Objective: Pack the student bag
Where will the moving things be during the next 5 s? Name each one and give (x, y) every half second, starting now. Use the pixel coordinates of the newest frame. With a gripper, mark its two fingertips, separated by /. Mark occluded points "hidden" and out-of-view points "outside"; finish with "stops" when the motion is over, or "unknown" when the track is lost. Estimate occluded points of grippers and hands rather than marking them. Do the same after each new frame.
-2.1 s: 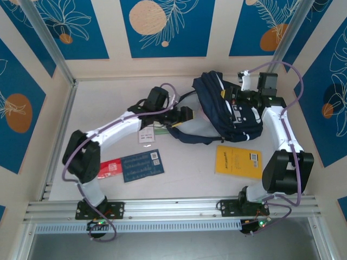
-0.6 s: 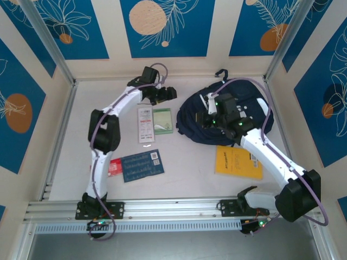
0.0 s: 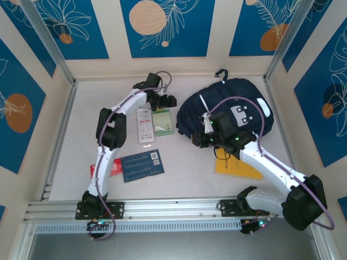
green stationery packet: (163, 122) (164, 136) (168, 140) (171, 144) (172, 144) (172, 144) (175, 142) (178, 140) stops
robot's left gripper: (163, 109)/(175, 106) (153, 127)/(165, 123) (154, 135)/(165, 129) (158, 142)/(168, 136) (159, 143)/(169, 137) (159, 143)/(168, 138) (163, 140)/(168, 136) (166, 139)/(169, 136) (178, 141)/(183, 137) (175, 142)/(183, 138) (174, 143)/(176, 142)
robot's right gripper: (193, 138)/(197, 137) (188, 142)/(192, 142) (187, 145)/(193, 147) (183, 143)/(190, 147) (185, 144)/(188, 145) (187, 144)/(187, 144) (188, 143)/(189, 144) (190, 143)/(191, 143) (191, 144)/(191, 144) stops

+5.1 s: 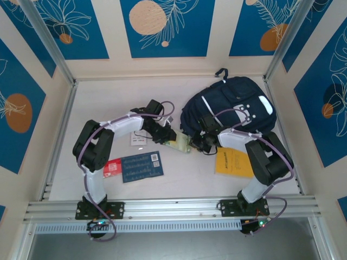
navy backpack: (228, 111) (228, 111) (228, 111) (229, 111) (227, 112) (219, 115) (213, 115) (210, 115) (208, 114) stops
green stationery packet: (177, 141) (166, 132) (157, 127) (156, 128) (157, 128) (157, 127) (158, 125) hidden hidden hidden hidden
robot's left gripper: (174, 143)/(176, 142) (163, 133)/(165, 132) (153, 130)/(156, 129) (154, 132)/(156, 131) (154, 132)/(156, 131) (155, 130)/(157, 130) (158, 124)/(160, 123) (186, 116)/(187, 114) (212, 120)/(213, 119) (210, 122)/(223, 114) (196, 126)/(208, 117)
robot's right gripper: (191, 145)/(193, 146) (187, 128)/(196, 129) (200, 116)/(218, 112) (205, 119)/(218, 114) (209, 115)/(210, 114) (212, 106)/(212, 106) (214, 98)/(214, 98) (208, 99)/(209, 99) stops

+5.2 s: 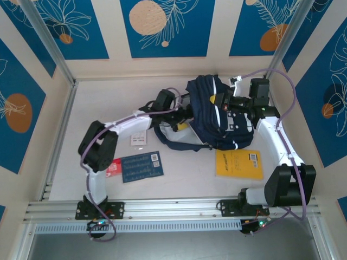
navy backpack: (207, 115) (210, 114) (216, 115) stops
white stationery packet: (139, 128) (139, 128) (139, 128) (139, 128) (139, 128) (143, 129) (148, 129) (148, 129) (148, 129) (146, 129) (146, 126)
robot's left gripper: (187, 125)/(199, 116) (153, 123)/(167, 114) (127, 131)/(142, 121) (129, 127)/(145, 117) (129, 129)/(144, 123) (136, 132)/(150, 125) (140, 137)/(153, 130) (139, 135)/(145, 130) (138, 135)/(143, 130) stops
robot's right gripper: (212, 98)/(212, 98) (211, 96)/(212, 96) (202, 101)/(209, 99) (188, 119)/(196, 116) (186, 148)/(194, 144) (182, 147)/(190, 143) (174, 139)/(179, 137) (153, 120)/(159, 120) (151, 124)/(158, 124) (147, 129)/(153, 130) (147, 129)/(150, 129)

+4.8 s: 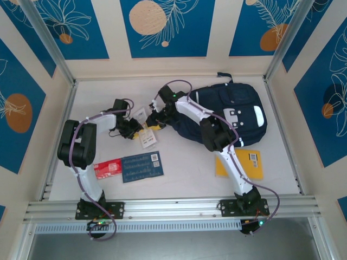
white stationery packet: (144, 129) (149, 123) (153, 116) (155, 109) (157, 102) (153, 104) (153, 108) (149, 111) (150, 110) (157, 112) (158, 114)
robot's left gripper: (139, 135)/(143, 132) (139, 135)/(144, 130) (137, 126)/(146, 113) (141, 124)/(146, 110) (139, 123)/(143, 108) (140, 118)/(142, 106) (141, 111)/(141, 111) (139, 113)/(139, 112) (140, 110)/(140, 109) (143, 114)/(144, 113) (144, 114)/(144, 114)
robot's right gripper: (146, 129)/(150, 129) (151, 130)/(151, 130) (158, 107)/(158, 108) (155, 110)/(155, 110) (157, 103)/(157, 104) (154, 105)/(154, 105) (154, 110)/(154, 110) (156, 110)/(161, 115) (179, 93)/(190, 95) (188, 111)/(201, 108) (191, 113)/(203, 109)

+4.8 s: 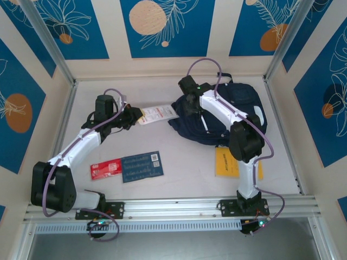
navy backpack: (218, 114) (219, 114) (218, 114) (217, 115) (216, 116) (212, 114) (209, 114) (209, 115) (209, 115) (208, 119) (210, 119)
white stationery packet: (158, 114) (158, 115) (158, 114) (158, 112) (158, 111) (178, 118) (201, 114) hidden hidden hidden hidden
robot's left gripper: (144, 114)/(144, 114) (144, 115)/(144, 115) (144, 115)/(144, 115) (143, 115)/(143, 115) (146, 111)/(146, 111) (168, 116)/(168, 116) (192, 111)/(192, 111) (209, 118)/(218, 112) (188, 117)/(198, 109) (142, 120)/(156, 111) (108, 160)/(122, 147)
robot's right gripper: (191, 111)/(204, 107) (192, 114)/(200, 111) (194, 116)/(202, 113) (197, 116)/(197, 116) (208, 105)/(209, 105) (214, 98)/(214, 98) (210, 98)/(210, 98) (209, 99)/(209, 99) (210, 101)/(210, 101) (198, 108)/(199, 108) (189, 110)/(200, 107)

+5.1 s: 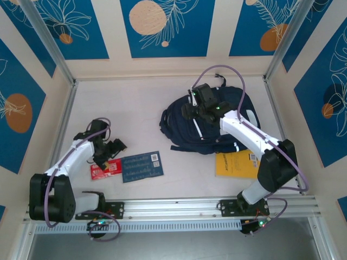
red stationery packet: (107, 168) (108, 165) (121, 142) (130, 133) (133, 131) (133, 131) (133, 131) (132, 131) (131, 130) (130, 128) (136, 125)
dark blue notebook: (142, 167) (142, 166) (147, 155) (151, 153) (152, 153) (152, 155) (152, 155) (152, 155) (152, 155) (149, 158) (147, 159)
robot's left gripper: (110, 164)/(123, 151) (114, 161)/(126, 148) (127, 139)/(137, 127) (135, 126)/(144, 113) (116, 131)/(124, 117) (116, 132)/(124, 118) (118, 129)/(126, 118) (120, 133)/(128, 122) (120, 133)/(127, 123) (121, 132)/(128, 120) (116, 123)/(124, 109)
robot's right gripper: (186, 110)/(197, 107) (177, 122)/(187, 120) (171, 125)/(181, 122) (155, 126)/(163, 124) (143, 148)/(149, 145) (154, 162)/(158, 159) (148, 128)/(154, 125) (145, 127)/(153, 124) (143, 128)/(150, 129) (141, 128)/(141, 128) (146, 112)/(146, 112)

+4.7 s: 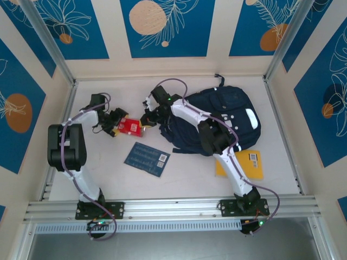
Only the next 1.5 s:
red stationery packet: (131, 127) (140, 123) (149, 120) (156, 116)
robot's left gripper: (120, 131)/(127, 118) (117, 122)/(126, 109) (133, 116)/(138, 108) (147, 119)/(149, 116)
robot's right gripper: (141, 126)/(141, 126) (151, 107)/(151, 107) (162, 111)/(162, 111) (171, 116)/(171, 116)

